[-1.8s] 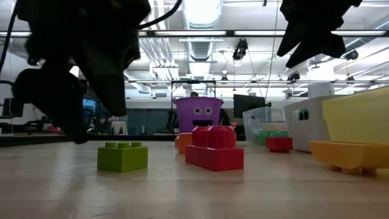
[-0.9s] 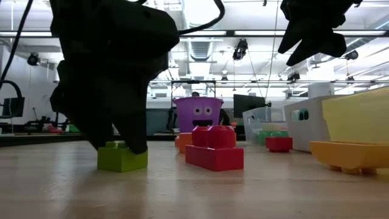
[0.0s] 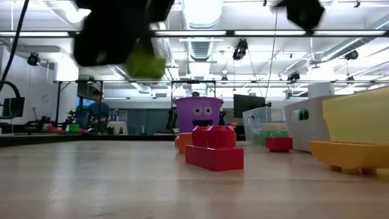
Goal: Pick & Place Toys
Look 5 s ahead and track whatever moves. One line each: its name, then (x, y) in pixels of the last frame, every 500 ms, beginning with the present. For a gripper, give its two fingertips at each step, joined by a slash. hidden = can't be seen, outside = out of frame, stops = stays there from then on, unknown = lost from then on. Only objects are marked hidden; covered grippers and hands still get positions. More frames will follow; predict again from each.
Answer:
lime green toy brick: (145, 62) hidden hidden hidden hidden hidden hidden hidden hidden (279, 54) hidden
robot's left gripper: (138, 83)/(146, 69) outside outside outside outside outside outside outside outside (143, 48)/(170, 3) (136, 44)/outside
robot's right gripper: outside/(271, 13) outside outside outside outside outside outside outside outside (269, 38)/(272, 41) (297, 100)/(301, 101)

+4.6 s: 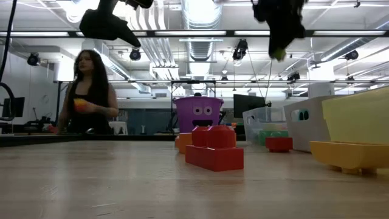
robot's left gripper: (139, 46)/(166, 0) (137, 44)/outside (143, 50)/(172, 5) (148, 49)/outside (148, 49)/outside (148, 49)/outside (146, 48)/outside (180, 37)/outside (194, 54)/(150, 29) (216, 115)/(171, 120) (210, 140)/(176, 146)
robot's right gripper: (272, 52)/(275, 55) (298, 107)/(302, 108) (289, 113)/(293, 113) (290, 124)/(294, 123) (290, 125)/(295, 124) (288, 122)/(295, 122) (286, 90)/(295, 95) (278, 54)/(286, 67) (282, 38)/(289, 56) outside/(280, 5) outside/(280, 4)

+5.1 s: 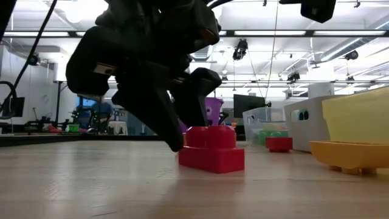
large red toy block: (212, 151) (248, 134) (289, 156) (289, 156) (289, 156) (289, 156) (289, 157) (285, 158) (290, 157) (283, 147) (267, 129)
robot's left gripper: (207, 141)/(180, 146) (202, 141)/(197, 141) (197, 140)/(192, 138) (143, 98)/(144, 71) (65, 107)/(89, 79) (65, 88)/(81, 56) (66, 83)/(83, 50) stops
robot's right gripper: outside/(280, 4) outside/(280, 4) outside/(281, 2) outside/(290, 8) outside/(278, 11) (254, 45)/(279, 70) (259, 120)/(283, 131) (236, 147)/(269, 158) (263, 159)/(277, 162) (267, 148)/(274, 150) (253, 126)/(258, 129)

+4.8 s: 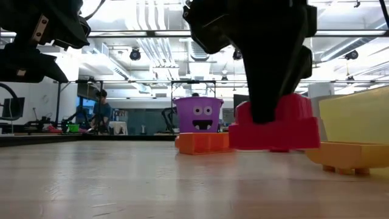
large red toy block: (274, 125) (255, 134) (237, 144) (235, 146) (238, 147) (239, 147) (238, 142) (255, 109) (273, 75) (282, 95) (280, 115)
robot's left gripper: (67, 82)/(84, 48) (67, 82)/(85, 48) (67, 82)/(85, 49) (67, 82)/(85, 49) (67, 83)/(84, 50) (66, 84)/(84, 52) (66, 85)/(84, 53) (65, 84)/(85, 52) (100, 41)/outside (110, 59)/(123, 28) (111, 60)/(124, 29)
robot's right gripper: (258, 123)/(264, 126) (236, 139)/(242, 140) (228, 140)/(235, 142) (223, 139)/(239, 143) (228, 147)/(240, 147) (236, 154)/(244, 154) (234, 148)/(241, 148) (220, 51)/(227, 59) (265, 63)/(270, 65) (280, 103)/(285, 104) (281, 122)/(286, 122)

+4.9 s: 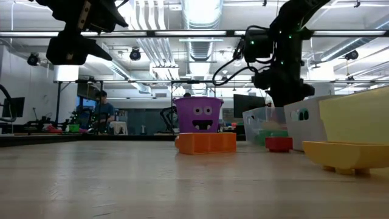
large red toy block: (281, 114) (279, 116) (280, 118) (282, 120) stops
robot's left gripper: (111, 59)/(124, 29) (110, 60)/(124, 29) (110, 60)/(124, 30) (110, 61)/(124, 30) (110, 60)/(125, 29) (137, 74)/(150, 47) (148, 92)/(157, 79) (101, 65)/(109, 36) (53, 69)/(56, 35) (37, 57)/(31, 15) (37, 56)/(33, 13)
robot's right gripper: (282, 121)/(287, 121) (279, 121)/(284, 121) (278, 121)/(283, 121) (276, 120)/(286, 121) (275, 116)/(286, 117) (263, 85)/(273, 89) (261, 50)/(260, 62) (225, 77)/(220, 85) (219, 115)/(207, 114) (218, 136)/(206, 132) (219, 143)/(212, 140)

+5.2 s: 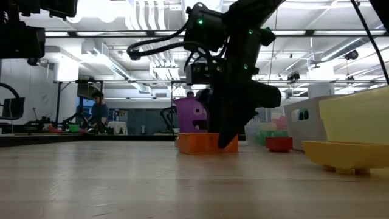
orange toy block: (207, 144) (207, 140) (207, 136) (208, 90) (228, 78) (266, 97) (272, 116) stops
robot's left gripper: (37, 56)/(33, 13) (36, 56)/(34, 13) (36, 56)/(34, 13) (37, 57)/(33, 14) (52, 56)/(51, 17) (127, 1)/outside (127, 0)/outside (125, 3)/outside stops
robot's right gripper: (222, 148)/(212, 143) (223, 150)/(217, 147) (222, 143)/(218, 141) (220, 101)/(218, 104) (233, 79)/(235, 83) (273, 99)/(276, 102) (281, 116)/(285, 119) (283, 119)/(285, 121) (286, 119)/(286, 120) (286, 119)/(287, 122) (284, 113)/(287, 118)

